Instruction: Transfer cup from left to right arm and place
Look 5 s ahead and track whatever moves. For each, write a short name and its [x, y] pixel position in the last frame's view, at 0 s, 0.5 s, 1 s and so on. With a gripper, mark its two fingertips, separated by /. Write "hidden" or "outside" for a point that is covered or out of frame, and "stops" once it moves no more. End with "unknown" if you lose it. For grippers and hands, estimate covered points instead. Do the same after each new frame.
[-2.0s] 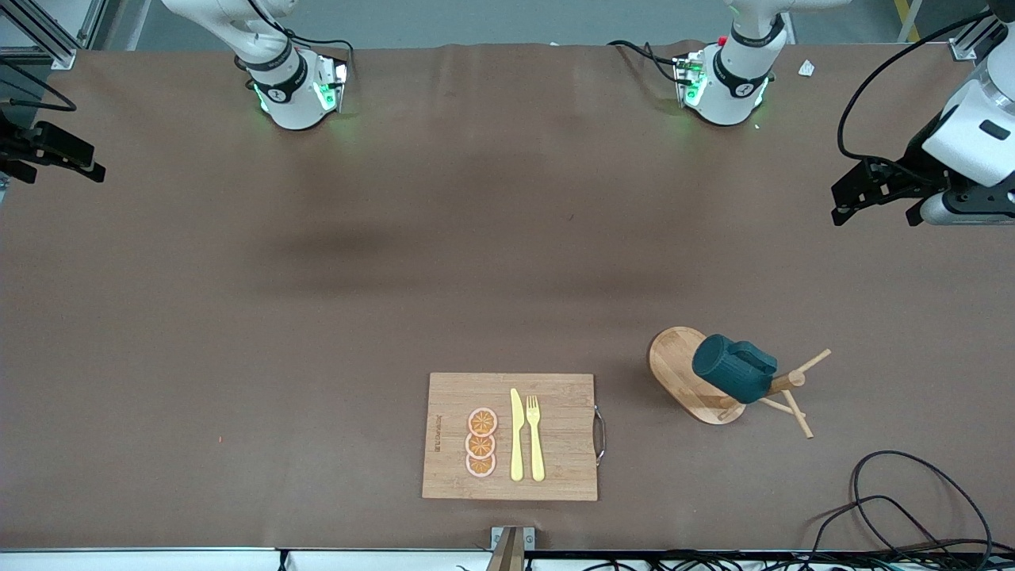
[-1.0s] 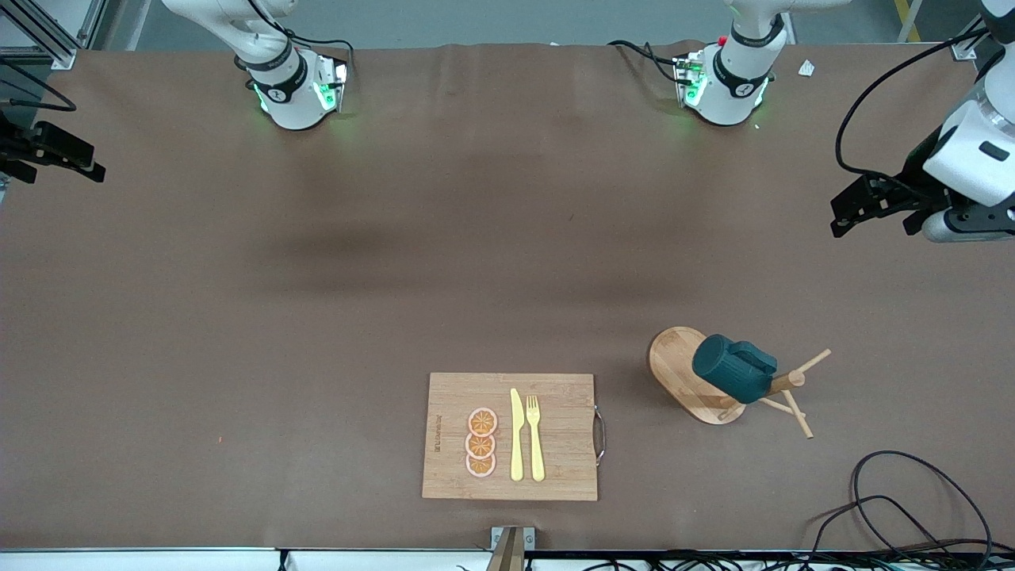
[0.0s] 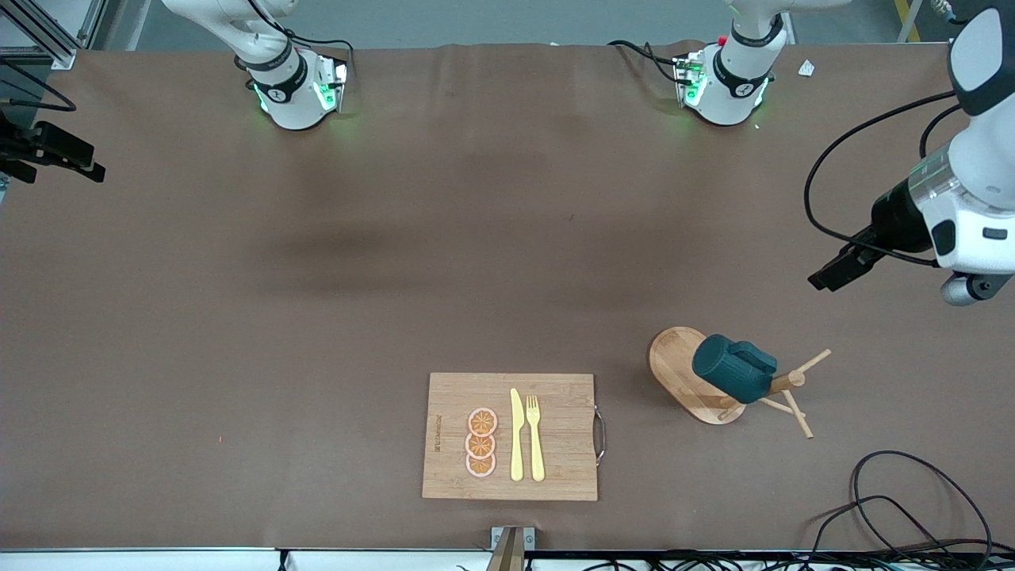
dark teal cup: [734, 368] [734, 368] [734, 368] [734, 368] [734, 368] [733, 369] [729, 372] [723, 374] [719, 376] [714, 375] [688, 362]
robot's left gripper: [815, 283]/[853, 246] [808, 324]/[822, 272] [829, 364]/[831, 309] [777, 375]/[779, 320] [762, 383]/[767, 331] [753, 397]/[756, 346] [735, 405]/[740, 355] [732, 407]/[736, 357] [728, 405]/[732, 361] [720, 407]/[725, 362] [712, 401]/[716, 354]

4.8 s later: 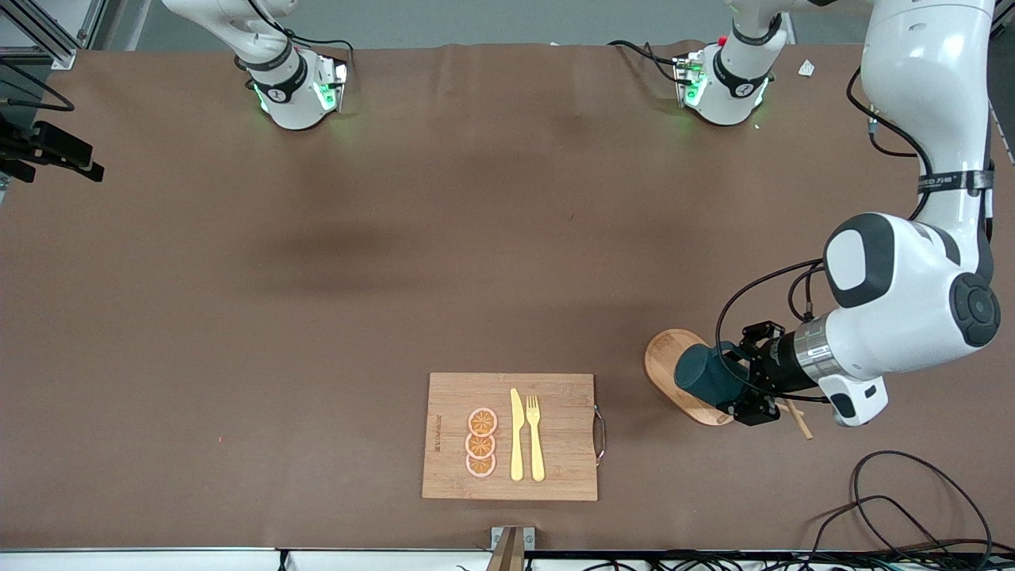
dark teal cup: [712, 374] [661, 348] [610, 322] [519, 274] [476, 268] [462, 269] [450, 271] stops
robot's left gripper: [721, 406]/[726, 361] [696, 393]/[700, 345] [617, 353]/[632, 309] [501, 285]/[538, 259] [454, 274]/[497, 261] [429, 275]/[469, 272] [429, 277]/[466, 276] [425, 272]/[463, 272] [429, 272]/[467, 272] [424, 269]/[466, 269] [418, 254]/[460, 251]
robot's right gripper: [36, 176]/[99, 175] [36, 176]/[99, 175] [36, 176]/[99, 175] [35, 176]/[99, 175] [33, 176]/[97, 175] [28, 176]/[93, 176] [29, 203]/[92, 204] [37, 212]/[98, 213] [51, 229]/[109, 231] stops

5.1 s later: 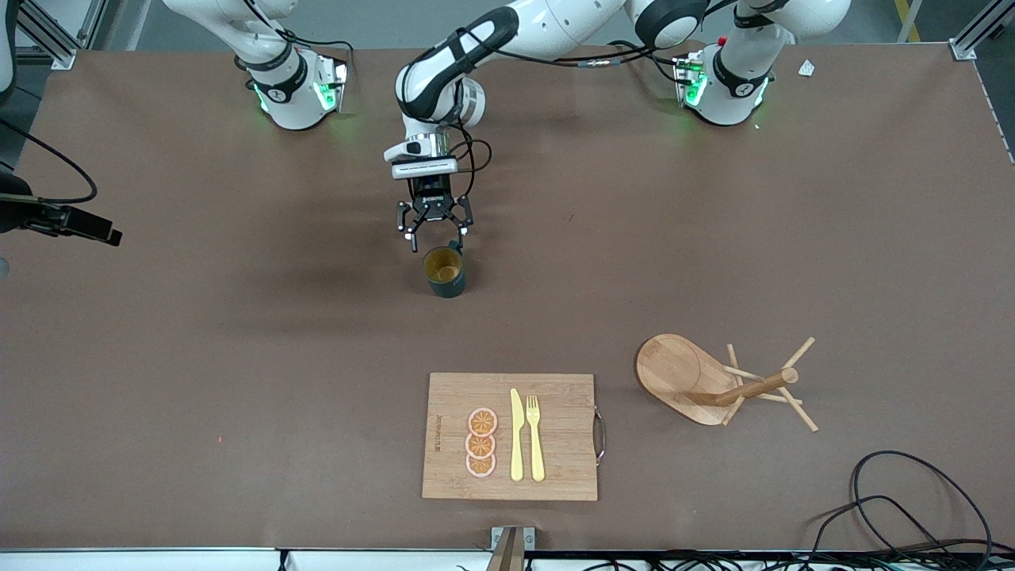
dark teal cup: [446, 270] [446, 270] [446, 270] [446, 270] [446, 270] [446, 270] [442, 271] [432, 276] [369, 286] [288, 291] [249, 295]
robot's left gripper: [418, 251]/[460, 247] [419, 239]/[465, 229] [460, 264]/[516, 253] [567, 302]/[631, 295] [696, 297]/[764, 295] [781, 276]/[850, 272] [809, 243]/[878, 240] [832, 230]/[902, 227] [860, 230]/[932, 231] [856, 231]/[928, 232] [836, 229]/[907, 229]
robot's right gripper: [61, 231]/[117, 239] [143, 229]/[191, 252] [250, 237]/[289, 265] [352, 232]/[385, 259] [392, 233]/[423, 257] [409, 247]/[437, 270] [431, 256]/[439, 261] [426, 262]/[428, 263] [346, 291]/[348, 290] [263, 301]/[264, 300] [217, 305]/[218, 304]

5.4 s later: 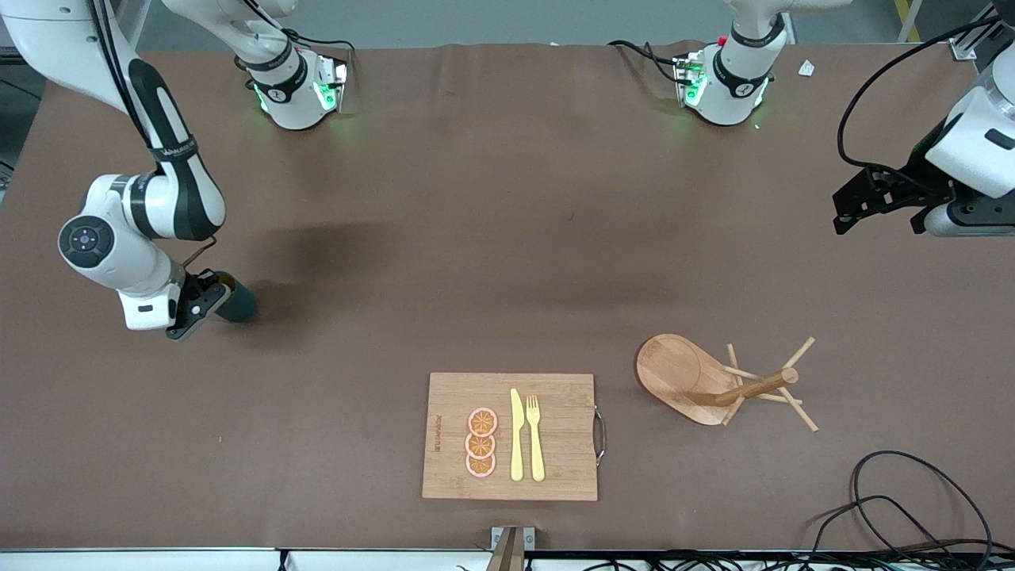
robot's left gripper: [839, 229]/[910, 228] [839, 228]/[910, 228] [840, 224]/[910, 223] [833, 223]/[903, 222] [834, 221]/[904, 221] [841, 222]/[911, 221] [859, 225]/[928, 222] [872, 226]/[941, 220] stops
robot's right gripper: [206, 310]/[207, 309] [201, 315]/[210, 307] [182, 322]/[215, 292] [145, 305]/[188, 282] [111, 272]/[163, 266] [61, 252]/[120, 252] [39, 246]/[100, 246] [38, 233]/[101, 232] [43, 208]/[108, 205] [27, 168]/[94, 165] [23, 161]/[90, 158]

